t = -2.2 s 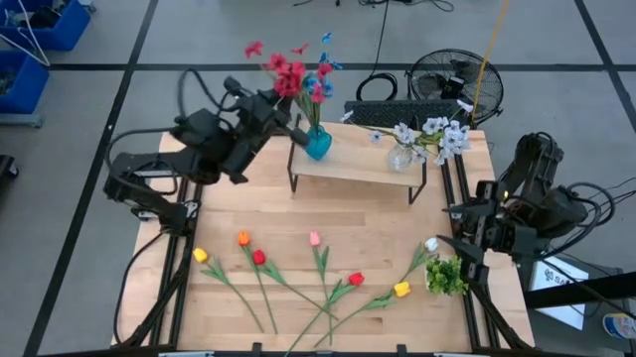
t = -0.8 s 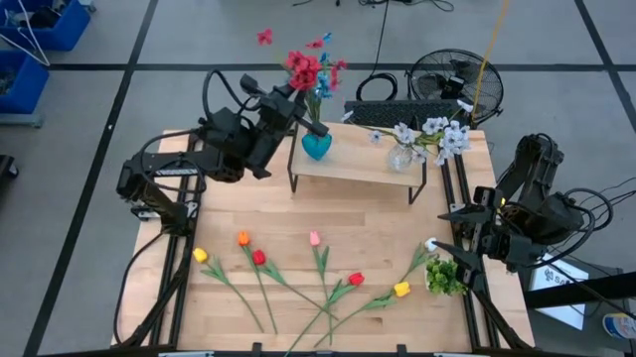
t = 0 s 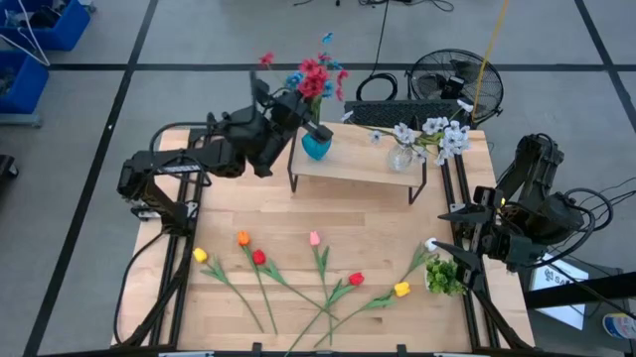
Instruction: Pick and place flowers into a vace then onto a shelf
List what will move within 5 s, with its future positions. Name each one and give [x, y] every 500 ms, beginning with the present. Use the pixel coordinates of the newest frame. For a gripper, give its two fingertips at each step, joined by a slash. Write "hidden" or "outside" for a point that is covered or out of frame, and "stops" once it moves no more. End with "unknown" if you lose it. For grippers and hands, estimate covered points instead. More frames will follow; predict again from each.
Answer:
red flower bunch: [312, 84] [304, 89] [302, 91] [300, 93] [299, 92] [299, 92] [297, 91] [296, 89] stops
yellow tulip: [223, 280] [223, 280] [223, 280] [223, 280] [223, 280] [223, 280] [223, 280] [223, 280] [223, 280] [223, 279] [228, 266]
robot's left gripper: [315, 82]/[316, 83] [296, 80]/[312, 90] [289, 95]/[309, 107] [285, 117]/[305, 129] [269, 168]/[291, 180] [313, 258]/[326, 270] [259, 269]/[275, 275] [232, 253]/[249, 253] [209, 273]/[226, 270] [210, 265]/[226, 263] [230, 261]/[231, 261]
robot's right gripper: [434, 241]/[439, 218] [433, 242]/[438, 219] [433, 242]/[438, 219] [433, 242]/[438, 219] [433, 242]/[438, 219] [427, 236]/[433, 214] [420, 244]/[424, 222] [420, 244]/[424, 222] [420, 244]/[425, 222] [420, 243]/[425, 222] [415, 236]/[421, 215]

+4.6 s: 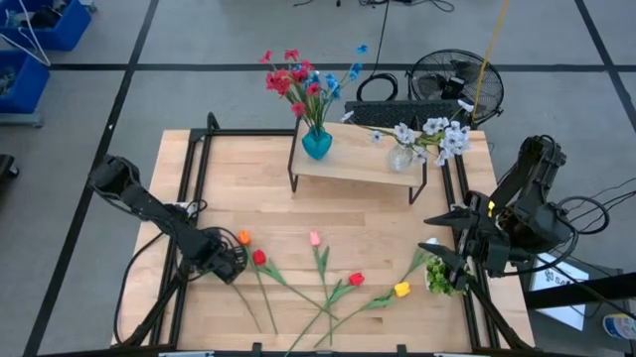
yellow tulip: [224, 279] [229, 263] [280, 219] [318, 207] [347, 217] [356, 235] [355, 241] [353, 243] [351, 246] [348, 248] [346, 251]
robot's left gripper: [213, 264]/[226, 262] [242, 261]/[243, 261] [290, 224]/[290, 224] [337, 193]/[337, 193] [363, 225]/[363, 225] [359, 246]/[359, 246] [360, 246]/[360, 246] [357, 252]/[357, 253] [358, 254]/[358, 254] [357, 250]/[357, 250] [353, 259]/[353, 259]
robot's right gripper: [420, 243]/[425, 222] [415, 235]/[421, 214] [410, 225]/[415, 204] [380, 219]/[385, 199] [365, 214]/[367, 196] [360, 226]/[359, 209] [361, 230]/[359, 212] [362, 241]/[358, 222] [356, 232]/[353, 214] [357, 235]/[353, 219] [354, 237]/[348, 219]

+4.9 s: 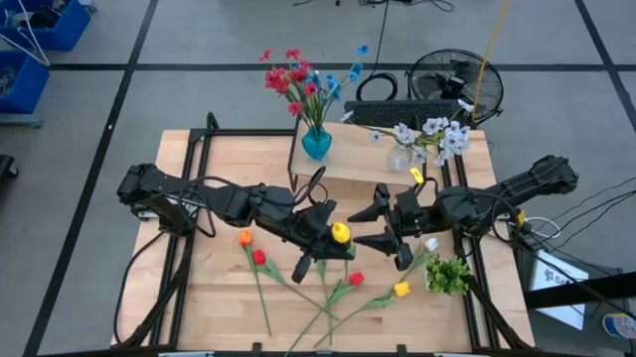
yellow tulip: [346, 250] [344, 255] [344, 256] [345, 252] [358, 234] [394, 190] [425, 147] [437, 134] [447, 133] [448, 133] [440, 136]
white flower bunch: [427, 137] [427, 137] [427, 137] [427, 137] [427, 137] [431, 134] [436, 129] [429, 121] [443, 119] [441, 122] [440, 123]
robot's left gripper: [354, 257]/[354, 258] [351, 260]/[351, 260] [349, 263]/[349, 263] [352, 257]/[352, 259] [350, 245]/[349, 256] [350, 240]/[349, 255] [352, 225]/[352, 237] [353, 214]/[354, 226] stops
robot's right gripper: [353, 237]/[349, 219] [347, 246]/[339, 224] [351, 240]/[344, 222] [346, 237]/[345, 233] [354, 227]/[353, 226] [408, 170]/[408, 169] [435, 139]/[436, 138] [448, 126]/[449, 125] [459, 118]/[460, 117] [462, 118]/[463, 117] [454, 125]/[455, 124]

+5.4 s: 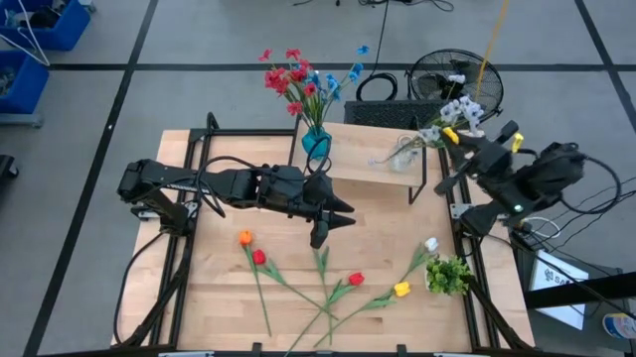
yellow tulip: [431, 140] [420, 145] [421, 147] [420, 151] [410, 154] stops
orange tulip: [254, 271] [254, 271] [254, 271] [254, 271] [254, 271] [254, 271] [254, 271] [254, 271] [259, 253] [254, 154] [292, 118]
robot's left gripper: [353, 210]/[355, 221] [353, 211]/[355, 222] [353, 211]/[354, 222] [353, 211]/[354, 222] [353, 211]/[354, 222] [322, 229]/[327, 237] [250, 263]/[261, 264] [242, 259]/[251, 257] [248, 259]/[249, 259] [261, 152]/[261, 152] [301, 95]/[302, 96]
robot's right gripper: [440, 129]/[441, 128] [422, 135]/[434, 128] [419, 137]/[438, 124] [418, 147]/[436, 134] [410, 171]/[425, 156] [407, 202]/[421, 185] [401, 217]/[412, 198] [402, 216]/[413, 197] [398, 204]/[410, 186] [395, 194]/[408, 177] [395, 193]/[408, 176]

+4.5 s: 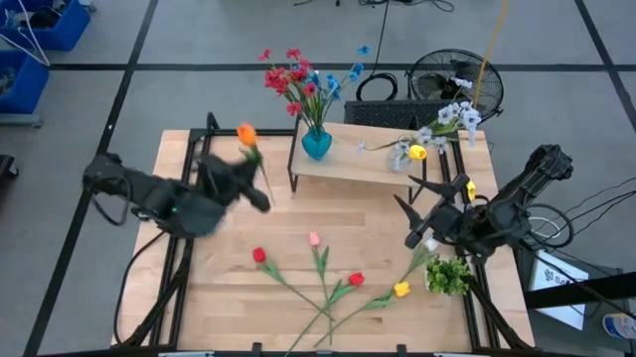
orange tulip: [254, 154] [292, 118] [316, 98] [318, 103] [318, 114] [317, 121] [314, 127] stops
red tulip: [281, 280] [281, 280] [281, 280] [281, 280] [281, 280] [281, 280] [281, 280] [281, 280] [282, 279] [286, 280] [291, 223]
robot's left gripper: [261, 152]/[261, 152] [301, 95]/[302, 96] [327, 94]/[327, 94] [322, 106]/[325, 109] [306, 118]/[315, 126] [305, 144]/[312, 151] [285, 199]/[289, 207] [249, 249]/[258, 250] [249, 256]/[257, 254] [258, 254]/[265, 253] [285, 206]/[286, 206]

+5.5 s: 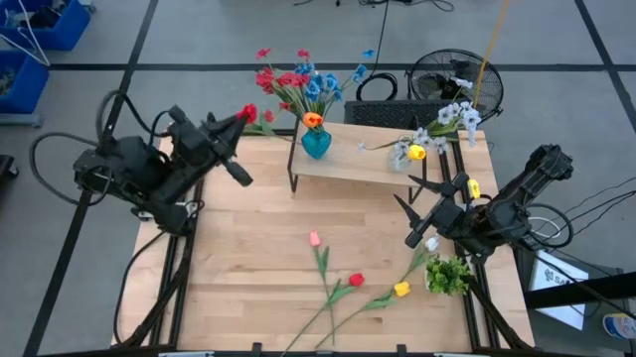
red tulip: [265, 125] [281, 107] [284, 106] [286, 111] [285, 117] [285, 110] [287, 107] [287, 110] [287, 114] [288, 113] [286, 108]
robot's left gripper: [248, 111]/[248, 112] [268, 94]/[269, 94] [278, 90]/[278, 91] [280, 99]/[280, 99] [273, 111]/[273, 111] [273, 96]/[273, 97] [275, 95]/[276, 96] [276, 98]/[277, 98] [276, 103]/[276, 104] [277, 101]/[278, 102] [280, 99]/[281, 100]

